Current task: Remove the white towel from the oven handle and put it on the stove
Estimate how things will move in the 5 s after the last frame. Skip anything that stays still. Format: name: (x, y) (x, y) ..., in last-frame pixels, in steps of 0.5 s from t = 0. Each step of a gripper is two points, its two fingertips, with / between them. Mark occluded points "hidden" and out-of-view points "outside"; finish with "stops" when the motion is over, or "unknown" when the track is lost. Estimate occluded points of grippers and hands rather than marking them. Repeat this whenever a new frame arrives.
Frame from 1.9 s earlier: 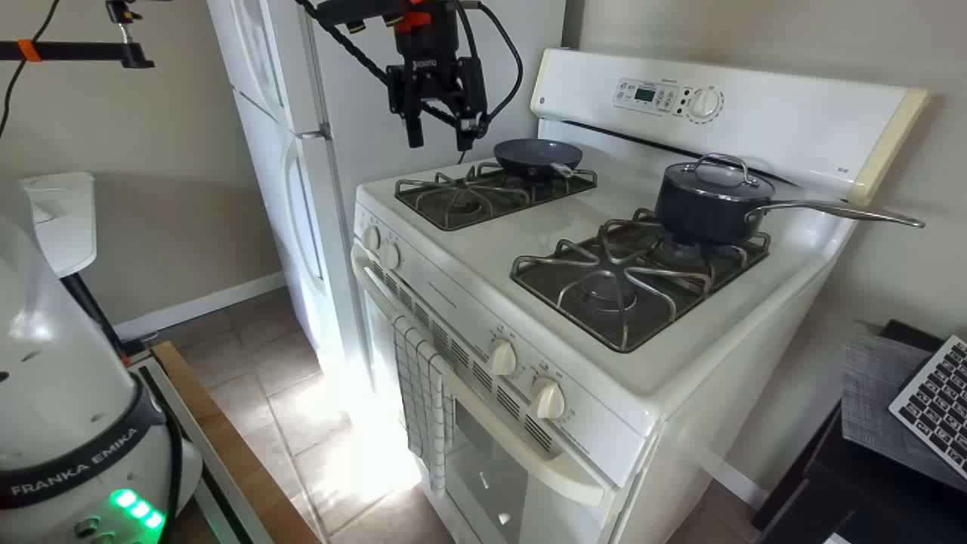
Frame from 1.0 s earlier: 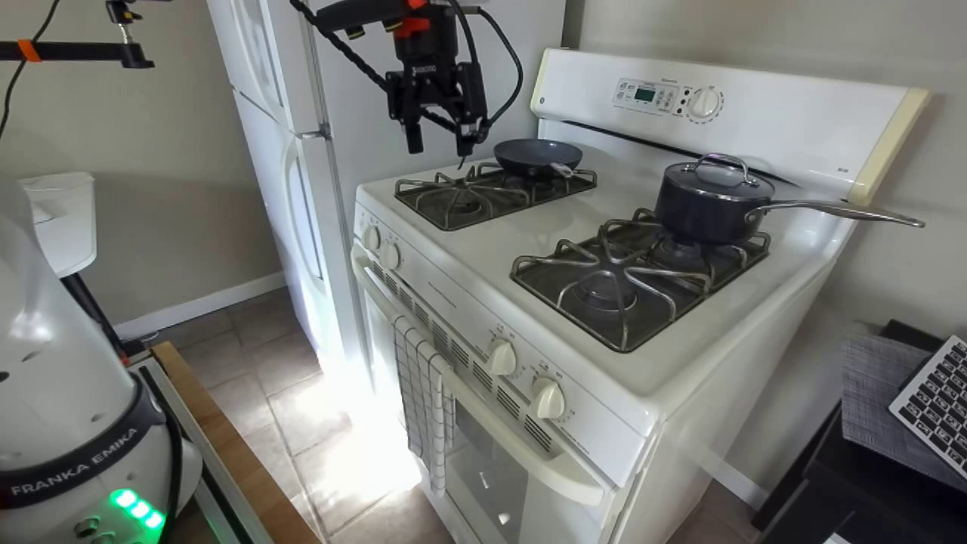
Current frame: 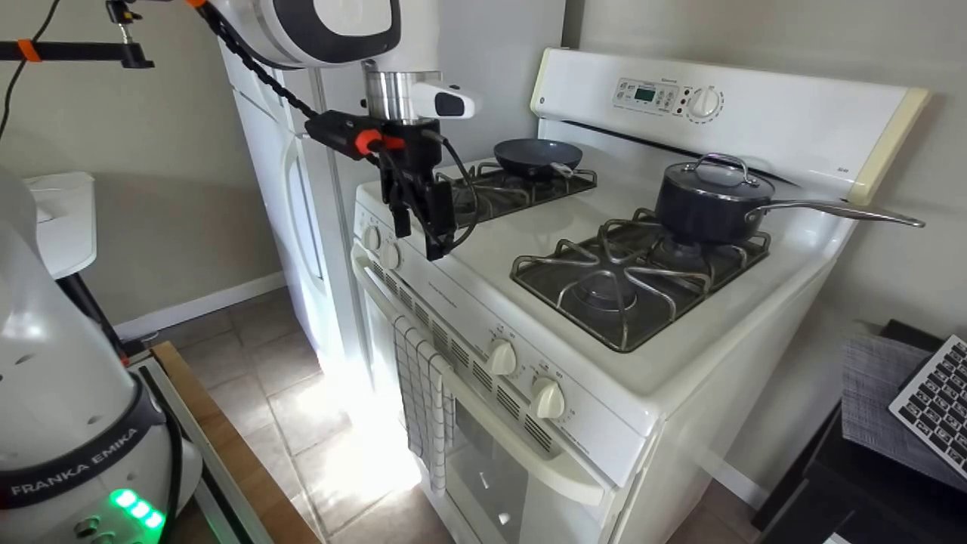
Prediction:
white checkered towel: (425, 399) (425, 399) (425, 399) (425, 399) (425, 399) (425, 399) (417, 388) (414, 387) (412, 388) (409, 382) (405, 370)
gripper: (435, 258)/(405, 238) (418, 294)/(397, 268) (427, 304)/(411, 272) (431, 332)/(417, 298) (423, 361)/(411, 326) (416, 373)/(408, 338) (413, 360)/(407, 325) (416, 358)/(411, 325) (412, 359)/(411, 346) stops

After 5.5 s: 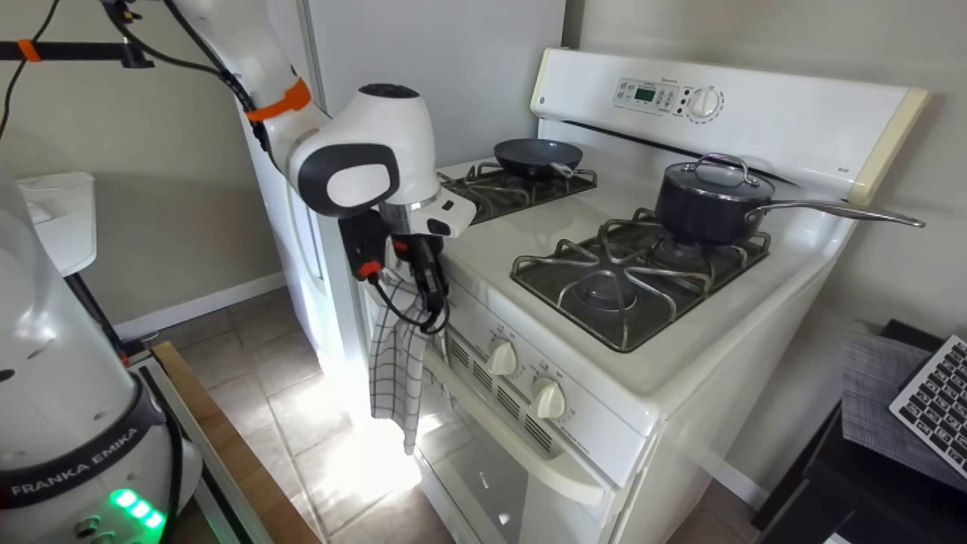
white checkered towel: (400, 358) (413, 324) (424, 291) (419, 272) (423, 269) (442, 248) (455, 241) (468, 235) (479, 239) (483, 246) (483, 250)
gripper: (430, 308)/(430, 308) (439, 249)/(439, 249) (433, 199)/(433, 199) (423, 177)/(423, 177) (425, 174)/(425, 174) (456, 142)/(456, 142) (486, 141)/(486, 141) (516, 145)/(516, 145) (539, 153)/(539, 153) (543, 157)/(534, 147) (544, 139)/(522, 117)

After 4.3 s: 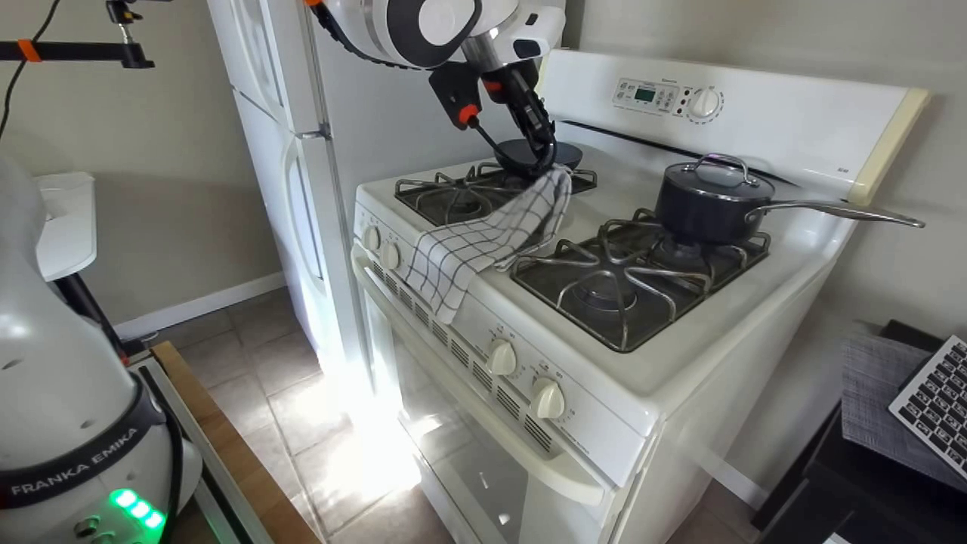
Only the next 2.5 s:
gripper: (542, 156)/(539, 153) (545, 152)/(529, 134) (540, 114)/(515, 93) (544, 76)/(515, 60) stops

